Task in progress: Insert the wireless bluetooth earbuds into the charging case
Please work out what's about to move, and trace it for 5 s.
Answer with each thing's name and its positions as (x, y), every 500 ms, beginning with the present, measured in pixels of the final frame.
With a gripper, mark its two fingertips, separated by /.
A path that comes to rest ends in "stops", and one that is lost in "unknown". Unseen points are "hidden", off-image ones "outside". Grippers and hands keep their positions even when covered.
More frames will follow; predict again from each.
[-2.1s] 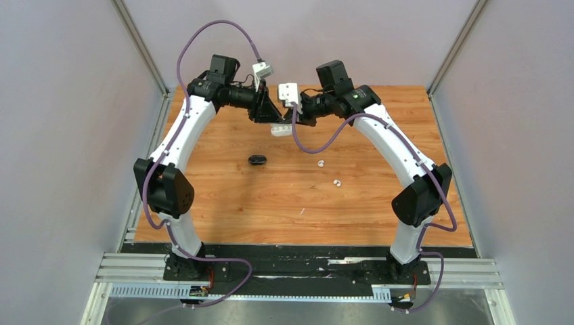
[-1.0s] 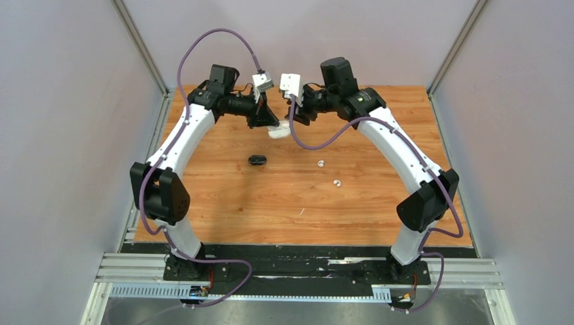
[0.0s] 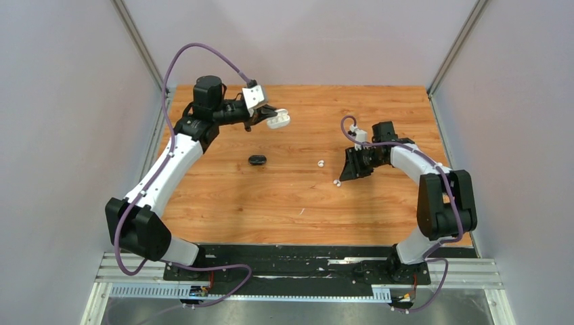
white charging case: (278, 118) (276, 121) (276, 123) (275, 125) (275, 126) (274, 127) (274, 128) stops
robot's left gripper: (277, 112)/(277, 112) (275, 115)/(275, 115) (274, 117)/(274, 117) (273, 117)/(273, 117) (273, 120)/(273, 120) (273, 120)/(273, 120) stops

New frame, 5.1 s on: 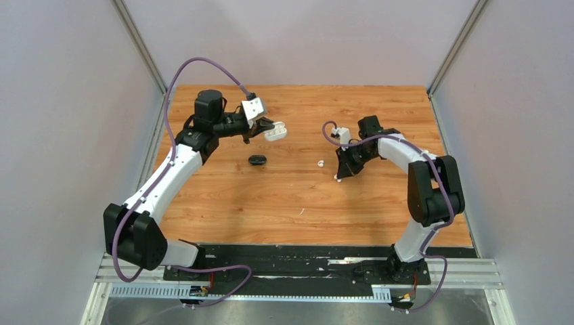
white charging case: (275, 131) (283, 134) (292, 139) stops
white earbud: (337, 178) (316, 127) (302, 133) hidden hidden hidden hidden hidden hidden hidden hidden
robot's left gripper: (274, 125)/(274, 125) (282, 127)/(282, 127) (296, 134)/(296, 134) stops
robot's right gripper: (338, 177)/(338, 176) (320, 125)/(320, 124) (302, 135)/(302, 134) stops

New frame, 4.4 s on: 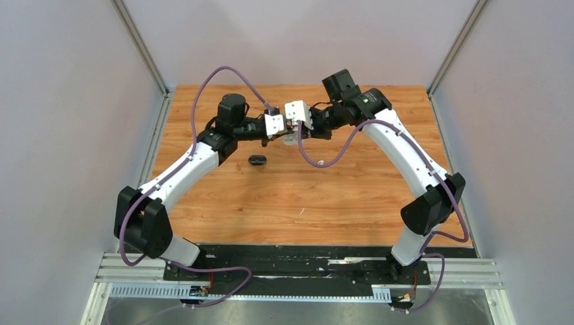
white charging case: (292, 137) (292, 137) (291, 137) (291, 137) (291, 136) (291, 135) (291, 133) (292, 132) (287, 133) (282, 137) (277, 140)
robot's left gripper: (295, 131)/(295, 131) (294, 131)/(294, 131) (293, 132)/(293, 132) (293, 131)/(293, 131) (293, 130)/(293, 130) (294, 130)/(294, 130) (295, 126)/(295, 126) (298, 128)/(298, 128) (289, 130)/(289, 130) (278, 131)/(278, 131) (277, 134)/(277, 134)
robot's right gripper: (301, 139)/(300, 138) (300, 138)/(300, 137) (299, 140)/(299, 138) (299, 140)/(299, 137) (298, 137)/(298, 134) (297, 139)/(297, 133) (296, 140)/(296, 129) (306, 135)/(308, 121) (328, 145)/(334, 136) (325, 152)/(327, 144) (320, 162)/(318, 153)

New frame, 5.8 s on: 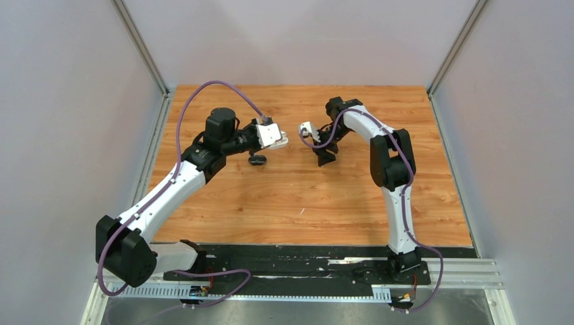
robot's right gripper: (320, 165)/(318, 156) (321, 162)/(319, 153) (321, 162)/(319, 153) (323, 166)/(321, 158) (324, 166)/(322, 160) (326, 166)/(325, 159) (330, 153)/(333, 148) (326, 160)/(328, 156) stops

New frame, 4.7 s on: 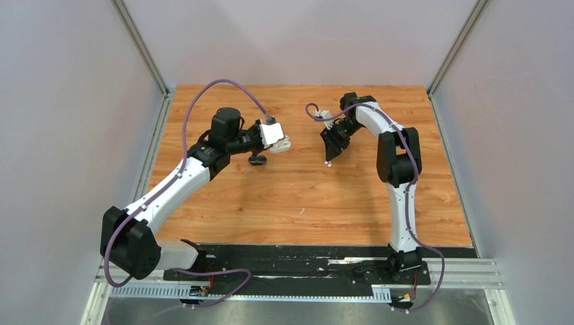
white charging case: (280, 144) (281, 144) (281, 143) (281, 143) (284, 140) (287, 137) (289, 133) stops
white earbud: (328, 163) (328, 163) (328, 164) (328, 165) (320, 148) (312, 129) hidden hidden hidden hidden hidden
robot's left gripper: (279, 138)/(279, 138) (280, 138)/(280, 138) (280, 137)/(280, 137) (280, 137)/(280, 137) (280, 137)/(280, 137) (286, 134)/(286, 134) (292, 126)/(292, 126) stops
robot's right gripper: (328, 160)/(331, 156) (328, 163)/(330, 160) (326, 166)/(328, 163) (327, 164)/(328, 163) (328, 160)/(328, 160) (319, 126)/(319, 126) (295, 132)/(295, 132) (287, 134)/(287, 133) stops

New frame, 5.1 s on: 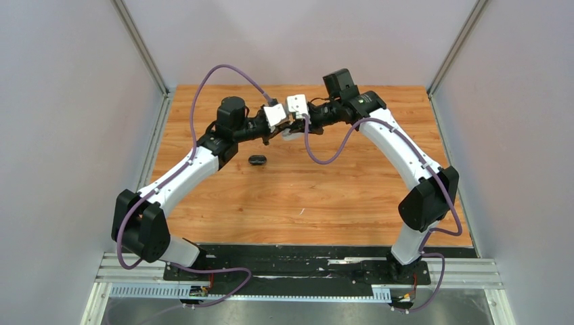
white charging case: (292, 133) (292, 132) (292, 131) (292, 128) (291, 123) (288, 114) (283, 111) stops
robot's left gripper: (291, 125)/(291, 125) (291, 124)/(291, 124) (291, 123)/(291, 123) (292, 122)/(292, 122) (289, 118)/(289, 118) (285, 108)/(285, 108) (278, 106)/(278, 106) stops
robot's right gripper: (289, 132)/(289, 132) (290, 134)/(289, 132) (289, 135)/(288, 129) (291, 137)/(291, 127) (310, 121)/(325, 106) (297, 126)/(304, 126) (288, 117)/(293, 117) (277, 110)/(286, 109) stops

